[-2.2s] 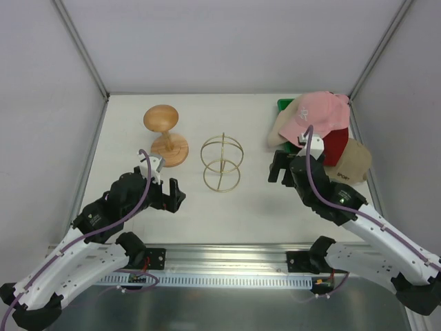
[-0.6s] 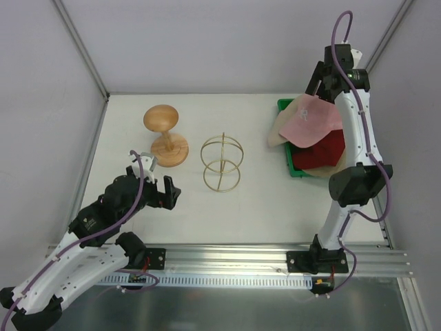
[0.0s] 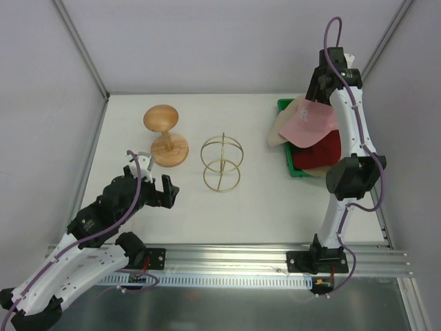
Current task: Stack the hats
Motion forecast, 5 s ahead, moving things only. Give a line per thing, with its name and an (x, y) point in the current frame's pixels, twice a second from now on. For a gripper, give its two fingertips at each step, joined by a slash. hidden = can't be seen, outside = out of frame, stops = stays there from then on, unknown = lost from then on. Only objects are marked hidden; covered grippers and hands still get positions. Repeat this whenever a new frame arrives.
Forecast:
pink cap with white logo: (317, 117) (317, 117) (317, 117) (315, 117) (313, 117) (313, 115) (318, 110) (297, 103) (260, 104) (232, 125) (220, 150)
robot's right gripper: (317, 101)/(340, 107) (320, 105)/(331, 108) (326, 101)/(326, 101) (322, 93)/(344, 99) (324, 99)/(327, 100) (330, 95)/(330, 95) (333, 89)/(333, 89) (308, 71)/(308, 71) (264, 72)/(264, 72) (222, 91)/(222, 91) (238, 125)/(238, 125)

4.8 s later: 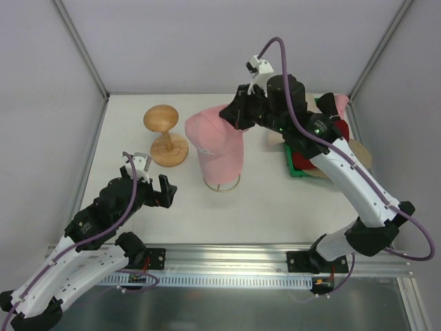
pink cap with white logo: (217, 142) (225, 161) stops
red LA cap: (323, 148) (323, 148) (323, 148) (323, 148) (323, 148) (323, 148) (323, 148) (323, 148) (323, 148) (322, 146) (322, 138)
robot's right gripper: (221, 112)/(221, 112) (242, 135)/(242, 135) (242, 146)/(242, 146) (239, 150)/(249, 151) (238, 144)/(252, 144) (253, 133)/(269, 134) (318, 124)/(334, 130) (328, 125)/(343, 131) (337, 125)/(350, 131) (338, 129)/(339, 130) (333, 113)/(334, 113)

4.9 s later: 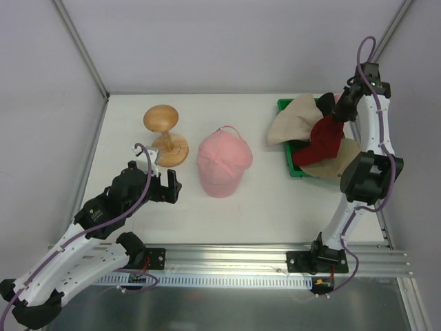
red LA cap: (321, 142) (323, 127) (321, 121) (307, 113) (306, 118) (306, 127) stops
tan SPORT cap: (336, 161) (336, 161) (336, 161) (336, 161) (336, 161) (336, 161) (336, 161) (335, 162) (338, 163) (347, 156) (323, 131)
cream cap: (296, 121) (290, 117) (287, 115) stops
robot's right gripper: (334, 120)/(335, 120) (330, 96)/(331, 96) (323, 90)/(323, 90) (321, 87)/(322, 87) (324, 86)/(324, 87) (320, 122)/(331, 130) (340, 118)/(360, 131) (351, 143)/(369, 157) (354, 152)/(354, 153) (362, 144)/(362, 144) (343, 104)/(343, 104)

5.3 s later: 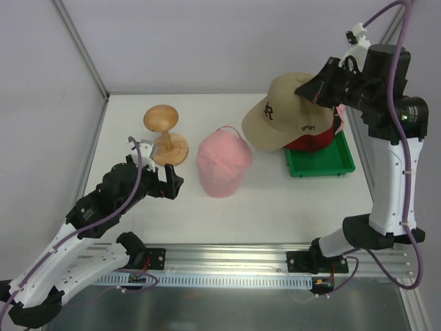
tan SPORT cap: (288, 113) (248, 131) (222, 155) (219, 161) (221, 163) (226, 161) stops
robot's left gripper: (159, 171)/(183, 179) (144, 156)/(170, 159) (146, 156)/(172, 158) (153, 159)/(179, 161) (172, 161)/(197, 164) (180, 158)/(205, 161) stops
robot's right gripper: (299, 91)/(299, 91) (235, 104)/(235, 104) (218, 133)/(218, 133) (219, 150)/(219, 150) (220, 157)/(222, 157) (220, 154)/(229, 151) (235, 125)/(244, 124) (237, 129)/(244, 128) (238, 133)/(243, 132) (234, 132)/(242, 131) (233, 128)/(246, 125)

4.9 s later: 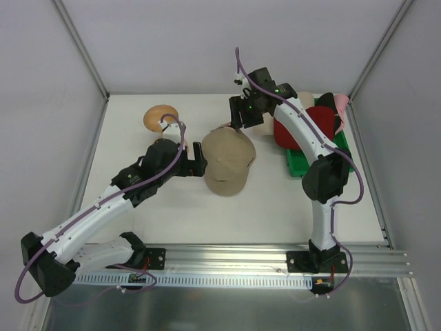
red LA cap: (305, 129) (305, 129) (305, 129) (305, 129) (305, 129) (305, 128) (318, 86) (272, 88) (246, 99) (239, 104) (240, 104)
robot's left gripper: (182, 159)/(207, 162) (179, 157)/(203, 160) (177, 157)/(202, 161) (176, 157)/(201, 161) (176, 158)/(200, 162) (175, 159)/(200, 163) (175, 159)/(199, 164) (171, 152)/(196, 156) (188, 136)/(208, 135) (208, 125)/(216, 119) (213, 121)/(213, 119)
robot's right gripper: (232, 129)/(245, 127) (236, 119)/(252, 117) (315, 110)/(330, 118) (331, 122)/(339, 130) (326, 121)/(333, 129) (328, 124)/(328, 124) (317, 71)/(317, 72) (288, 61)/(288, 61) (260, 71)/(260, 71) (251, 74)/(251, 74) (254, 75)/(254, 75)

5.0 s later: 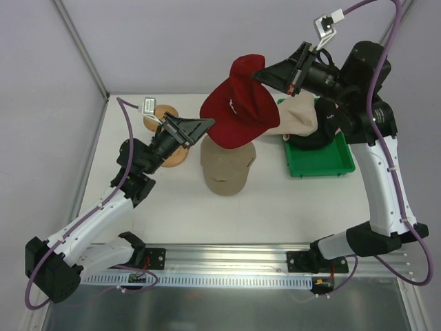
red LA cap: (240, 104) (237, 97) (230, 94) (226, 108) (223, 118) (223, 120) (224, 121) (223, 127) (225, 133) (229, 134) (229, 136)
robot's left gripper: (213, 121)/(213, 119) (210, 113)/(210, 113) (204, 109)/(204, 108) (203, 122)/(202, 122) (200, 133)/(200, 133) (200, 136)/(200, 136) (200, 137)/(200, 137) (201, 147)/(201, 147) (206, 162)/(205, 161) (209, 177)/(208, 175) (204, 184)/(205, 179)
robot's right gripper: (254, 75)/(254, 75) (260, 79)/(275, 85) (267, 79)/(291, 87) (262, 74)/(283, 82) (246, 86)/(259, 89) (244, 92)/(255, 94) (245, 96)/(251, 97) (242, 95)/(245, 95) (235, 97)/(238, 97) (229, 100)/(231, 99) (225, 108)/(228, 107)

